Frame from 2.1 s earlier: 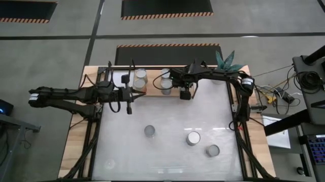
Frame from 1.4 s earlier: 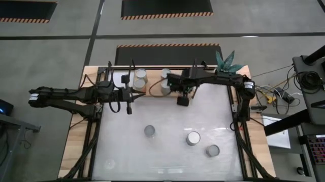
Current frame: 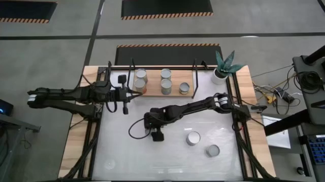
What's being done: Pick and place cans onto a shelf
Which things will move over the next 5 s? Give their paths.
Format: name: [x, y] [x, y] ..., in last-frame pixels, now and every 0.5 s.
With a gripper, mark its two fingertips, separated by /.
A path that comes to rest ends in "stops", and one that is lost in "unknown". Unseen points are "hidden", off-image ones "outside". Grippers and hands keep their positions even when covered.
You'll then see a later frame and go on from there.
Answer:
small metal can: [149, 131] hidden hidden hidden hidden hidden [168, 118] [168, 118] hidden hidden hidden
robot's right gripper: [151, 133]/[150, 123] [160, 125]/[159, 114] [160, 130]/[161, 119] [157, 130]/[160, 120] [158, 128]/[159, 120] [166, 124]/[164, 114] [171, 103]/[172, 94] [167, 122]/[168, 111] [166, 122]/[170, 112] stops

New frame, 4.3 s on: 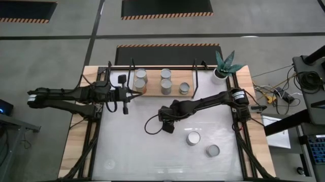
small metal can: hidden hidden hidden [177, 84] [181, 71] [182, 74] [182, 75] [183, 76] [183, 77] hidden hidden
robot's right gripper: [166, 123]/[170, 113] [166, 122]/[169, 114] [173, 120]/[172, 110] [176, 88]/[178, 78] [181, 73]/[183, 64] [182, 76]/[182, 68] [182, 80]/[183, 71] [183, 79]/[184, 70] [179, 75]/[179, 71] [162, 79]/[162, 79] [163, 84]/[163, 84]

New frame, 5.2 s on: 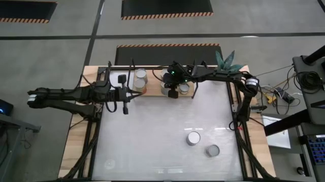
large silver-topped can: [193, 139] [193, 139] [193, 139] [193, 139] [193, 139] [193, 139] [193, 139] [193, 139] [193, 139] [180, 131] [180, 131]
robot's left gripper: [143, 93]/[143, 93] [143, 93]/[143, 93] [143, 93]/[143, 93] [143, 93]/[143, 93] [143, 93]/[143, 93] [143, 93]/[143, 93] [143, 93]/[143, 93] [143, 93]/[143, 93] [142, 94]/[142, 94] [143, 94]/[143, 94] [155, 110]/[155, 110]
robot's right gripper: [164, 86]/[164, 86] [167, 86]/[167, 86] [166, 84]/[166, 84] [163, 73]/[163, 73] [168, 75]/[168, 75] [167, 73]/[167, 73] [165, 84]/[165, 84] [189, 132]/[189, 132] [191, 138]/[191, 138] [174, 130]/[174, 130] [179, 122]/[179, 122]

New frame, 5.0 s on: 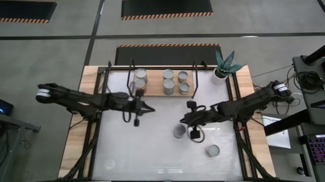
large silver-topped can: [180, 131] [180, 131] [180, 131] [179, 129] [179, 122] [178, 115] hidden hidden hidden hidden hidden
robot's left gripper: [155, 110]/[155, 110] [168, 122]/[168, 122] [176, 128]/[173, 132] [178, 129]/[175, 133] [175, 130]/[175, 130] [171, 127]/[171, 127] [163, 120]/[163, 120] [157, 115]/[157, 115] [155, 114]/[155, 114] [156, 113]/[156, 113] [162, 110]/[162, 114]
robot's right gripper: [179, 122]/[179, 122] [191, 126]/[191, 126] [192, 128]/[192, 128] [192, 128]/[192, 128] [192, 127]/[192, 127] [189, 117]/[189, 116] [177, 110]/[177, 109] [177, 116]/[175, 107] [175, 118]/[174, 109] [167, 119]/[167, 108] [166, 114]/[168, 104]

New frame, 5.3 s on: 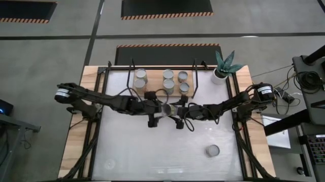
robot's left gripper: [163, 103]/[163, 115] [168, 104]/[169, 118] [166, 102]/[168, 116] [166, 103]/[167, 118] [168, 104]/[168, 118] [168, 106]/[169, 120] [169, 106]/[170, 119] [169, 107]/[170, 118] [161, 107]/[158, 118] [156, 95]/[151, 105] [155, 89]/[151, 99]
robot's right gripper: [167, 115]/[169, 105] [168, 116]/[169, 106] [167, 116]/[169, 106] [167, 116]/[169, 106] [167, 117]/[169, 107] [167, 117]/[169, 106] [167, 117]/[169, 107] [167, 118]/[168, 107] [170, 116]/[172, 104] stops

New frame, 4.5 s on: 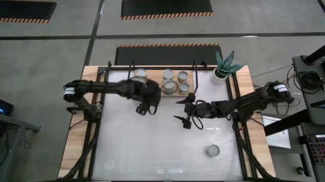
large silver-topped can: hidden hidden [156, 120] [157, 128] [157, 131] stops
robot's left gripper: [156, 95]/[151, 105] [155, 89]/[151, 99] [159, 115]/[152, 124] [161, 123]/[154, 132] [161, 126]/[154, 135] [161, 126]/[153, 135] [162, 124]/[154, 135] [152, 137]/[146, 148] [147, 129]/[143, 137] [151, 124]/[150, 125] [151, 128]/[151, 128]
robot's right gripper: [173, 115]/[175, 103] [172, 117]/[174, 105] [172, 117]/[174, 105] [173, 117]/[175, 105] [173, 117]/[175, 105] [173, 117]/[175, 105] [173, 117]/[175, 106] [173, 121]/[174, 110] [171, 130]/[171, 123] [162, 137]/[162, 136] [162, 132]/[162, 132]

